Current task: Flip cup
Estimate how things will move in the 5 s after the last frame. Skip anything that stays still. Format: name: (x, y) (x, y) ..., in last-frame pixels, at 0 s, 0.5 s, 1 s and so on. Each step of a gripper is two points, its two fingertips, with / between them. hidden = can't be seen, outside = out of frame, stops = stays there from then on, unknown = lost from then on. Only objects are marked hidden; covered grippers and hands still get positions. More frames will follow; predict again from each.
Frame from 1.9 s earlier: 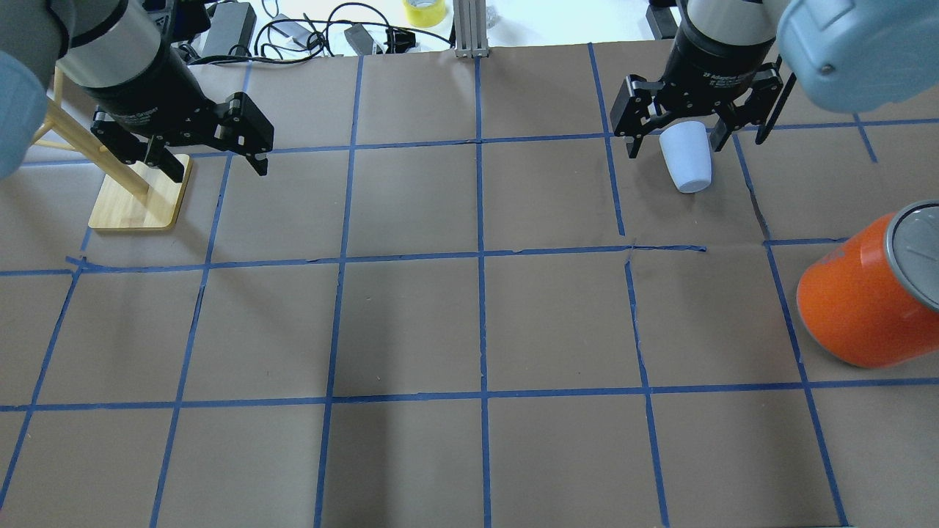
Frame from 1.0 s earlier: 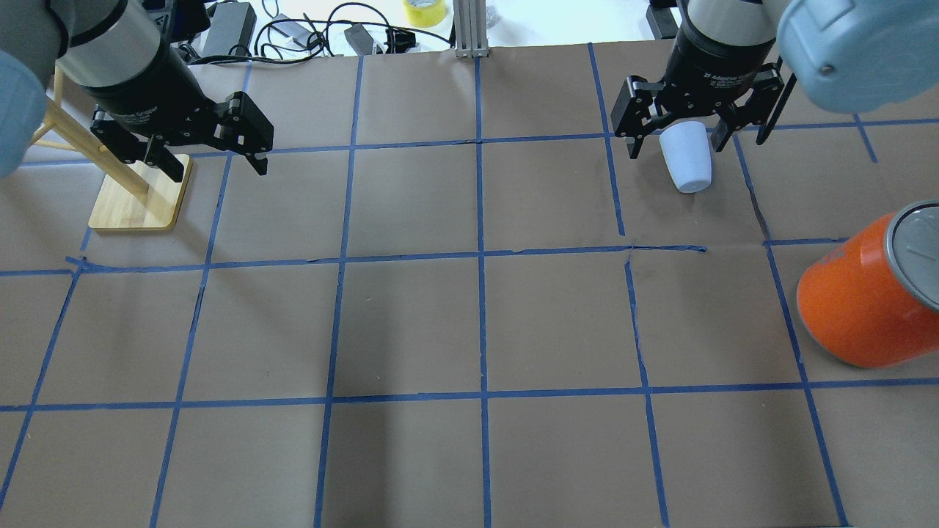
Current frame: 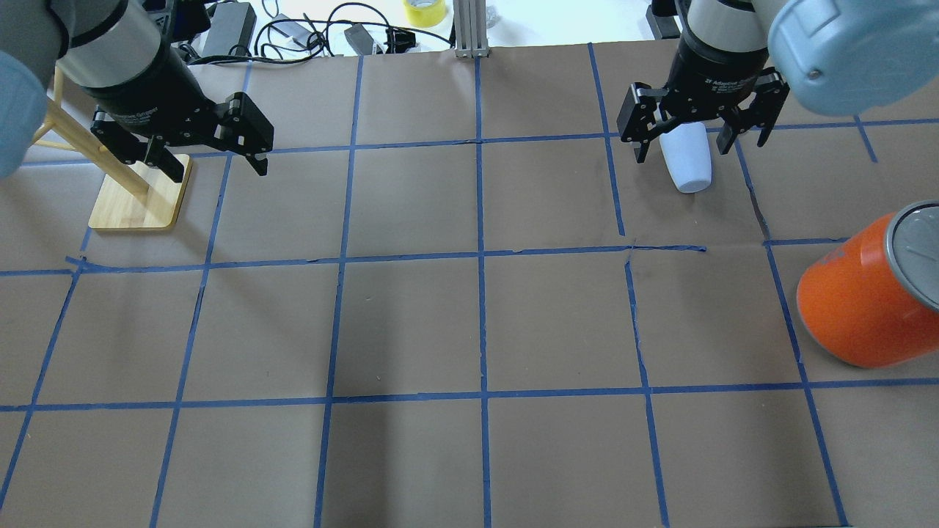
pale blue cup: (687, 155) (687, 155) (687, 155) (687, 155) (687, 155) (687, 155) (673, 146) (605, 128) hidden hidden hidden
robot's right gripper: (642, 153)/(718, 146) (664, 116)/(739, 110) (680, 104)/(743, 98) (659, 128)/(712, 122) (666, 148)/(717, 144) (663, 158)/(711, 155) (659, 143)/(700, 139) (574, 124)/(615, 112) (474, 165)/(501, 133) (426, 211)/(435, 171) (398, 239)/(398, 198)

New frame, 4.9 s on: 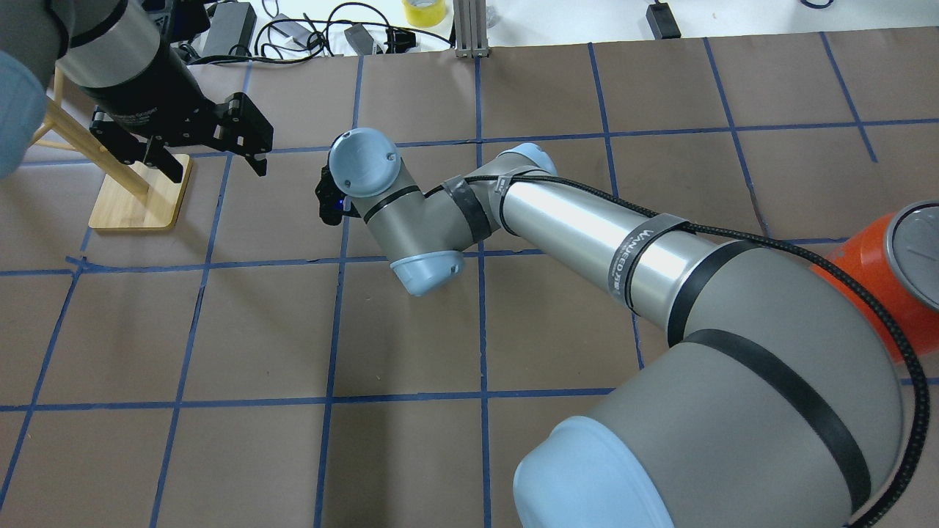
pale blue cup: hidden hidden hidden hidden (401, 226) (401, 226) (401, 226) (401, 226) (404, 224) (413, 211) (377, 166)
robot's left gripper: (184, 177)/(261, 170) (184, 178)/(261, 170) (183, 180)/(260, 172) (183, 181)/(260, 174) (181, 180)/(258, 173) (221, 188)/(283, 173) (305, 205)/(349, 186) (358, 210)/(391, 186) (382, 218)/(413, 195) (418, 185)/(421, 182) (401, 147)/(402, 146)
robot's right gripper: (404, 233)/(405, 192) (395, 245)/(392, 204) (397, 251)/(394, 211) (398, 245)/(395, 196) (433, 198)/(438, 145) (533, 146)/(572, 105) (639, 141)/(700, 121) (655, 157)/(727, 148) (646, 159)/(718, 152) stops

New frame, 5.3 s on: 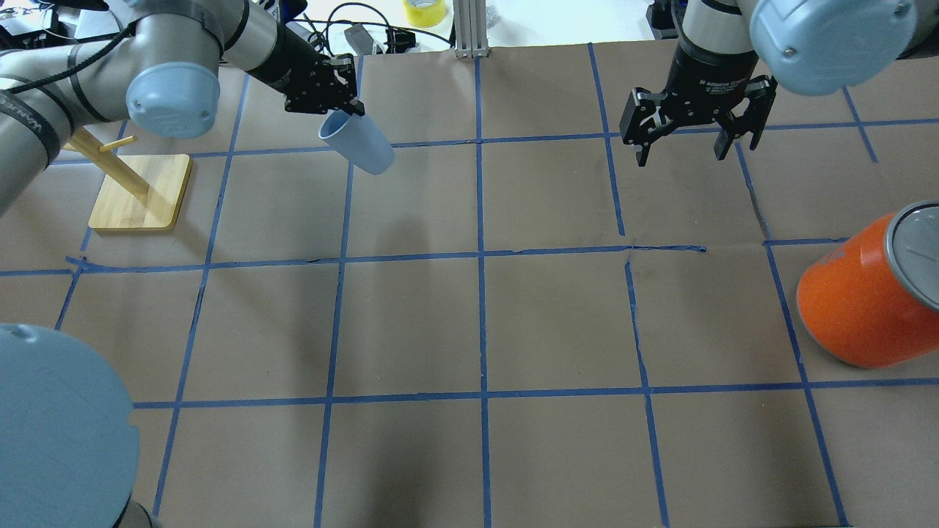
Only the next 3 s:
pale blue cup: (357, 141) (274, 139) (263, 154) (267, 163) stops
robot's left gripper: (356, 113)/(357, 111) (277, 114)/(279, 115) (279, 139)/(281, 139) (270, 143)/(286, 146) (229, 123)/(285, 131) (181, 115)/(251, 121) (169, 196)/(245, 198)

